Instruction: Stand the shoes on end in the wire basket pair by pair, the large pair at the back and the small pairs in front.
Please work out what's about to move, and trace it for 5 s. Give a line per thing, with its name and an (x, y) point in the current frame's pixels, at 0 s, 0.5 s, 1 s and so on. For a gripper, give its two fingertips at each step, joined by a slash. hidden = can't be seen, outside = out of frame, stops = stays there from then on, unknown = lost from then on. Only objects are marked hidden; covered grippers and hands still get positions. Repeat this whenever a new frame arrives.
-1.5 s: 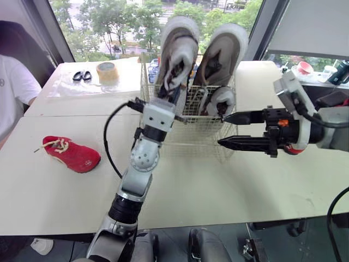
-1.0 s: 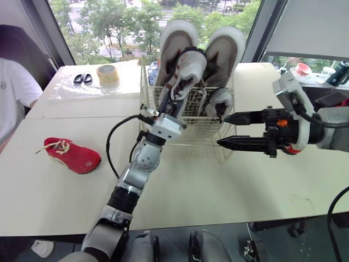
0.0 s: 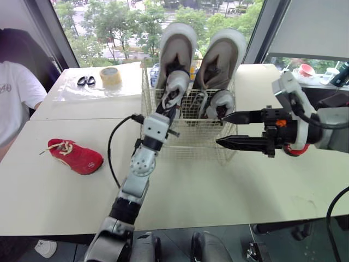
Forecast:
small white sneaker: (174, 95) (172, 100) (170, 106) stops
small red shoe: (293, 136) (293, 136) (293, 136) (293, 136) (293, 136) (293, 136) (289, 134) (259, 96) (224, 50) (192, 16) (175, 25)
left gripper: (170, 94)/(175, 97) (151, 86)/(163, 91) (132, 78)/(150, 86) (142, 104)/(160, 119) (170, 155)/(186, 177) (180, 163)/(195, 188) (173, 161)/(188, 185) (154, 111)/(167, 129) (133, 50)/(142, 61) (121, 1)/(124, 7) (135, 2)/(130, 10)
right gripper: (221, 120)/(215, 141) (236, 101)/(230, 117) (250, 83)/(245, 94) (267, 100)/(270, 109) (286, 141)/(302, 150) (286, 145)/(307, 146) (278, 140)/(300, 136) (250, 109)/(271, 97) (218, 70)/(237, 50) (190, 44)/(208, 17) (187, 59)/(203, 28)

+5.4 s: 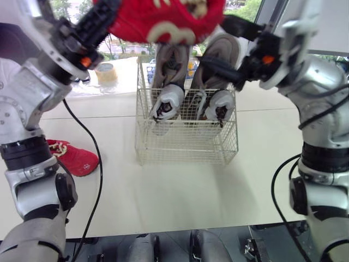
small red shoe: (161, 14) (139, 1) (154, 11) (167, 19) (182, 28) (238, 66) (227, 112) (222, 131) (220, 134) stops
left gripper: (118, 0)/(116, 4) (97, 0)/(105, 0) (115, 8)/(121, 13) (132, 19)/(134, 29) (143, 54)/(141, 64) (151, 112)/(152, 117) (147, 116)/(156, 118) (131, 110)/(141, 110) (106, 96)/(113, 95) (89, 109)/(95, 109) (73, 128)/(80, 129)
right gripper: (196, 58)/(215, 16) (206, 12)/(216, 0) (203, 8)/(213, 0) (201, 6)/(210, 0) (214, 14)/(219, 7) (257, 52)/(258, 44) (236, 104)/(237, 91) (229, 115)/(229, 92) (232, 100)/(229, 63) (232, 117)/(224, 78) (232, 143)/(219, 104)

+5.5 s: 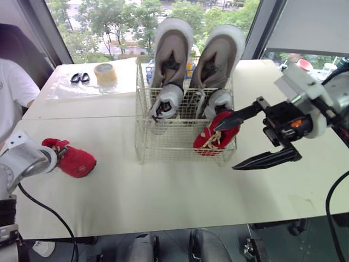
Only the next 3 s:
small red shoe: (70, 158) (62, 75) (149, 93) (160, 112) (156, 126) (159, 130) (156, 130)
left gripper: (58, 148)/(65, 150) (55, 75)/(62, 82) (137, 81)/(141, 89) (149, 107)/(154, 110) (138, 121)/(152, 128) (130, 128)/(151, 140) (121, 139)/(136, 148)
right gripper: (231, 168)/(213, 130) (228, 151)/(213, 118) (228, 142)/(220, 114) (224, 140)/(219, 112) stops

